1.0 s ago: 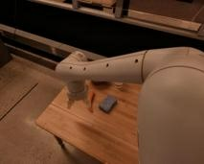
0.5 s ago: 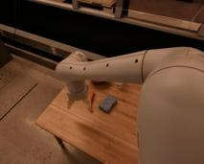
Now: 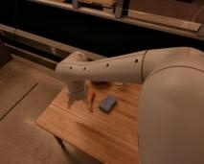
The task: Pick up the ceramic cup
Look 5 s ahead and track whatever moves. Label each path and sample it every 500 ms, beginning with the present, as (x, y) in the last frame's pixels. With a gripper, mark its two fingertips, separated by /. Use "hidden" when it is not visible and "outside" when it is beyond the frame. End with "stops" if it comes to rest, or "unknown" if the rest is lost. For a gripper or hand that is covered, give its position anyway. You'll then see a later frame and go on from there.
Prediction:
robot's right gripper: (71, 108)/(91, 106) (71, 108)/(91, 106) (71, 108)/(91, 106) (70, 105)/(90, 104) (80, 92)/(98, 94) (96, 89)/(115, 92) (103, 88)/(121, 92) (108, 82)/(125, 88) (121, 71)/(137, 78) (125, 70)/(141, 78) (119, 71)/(135, 77)

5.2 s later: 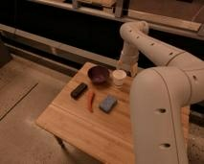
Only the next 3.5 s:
white ceramic cup: (119, 78) (119, 78) (119, 78) (117, 79) (117, 77) (118, 70) (119, 64) (119, 64)
robot's right gripper: (118, 72)/(134, 79) (118, 76)/(133, 82) (118, 79)/(132, 85) (121, 81)/(124, 83) (122, 79)/(123, 80) (125, 69)/(126, 69) stops

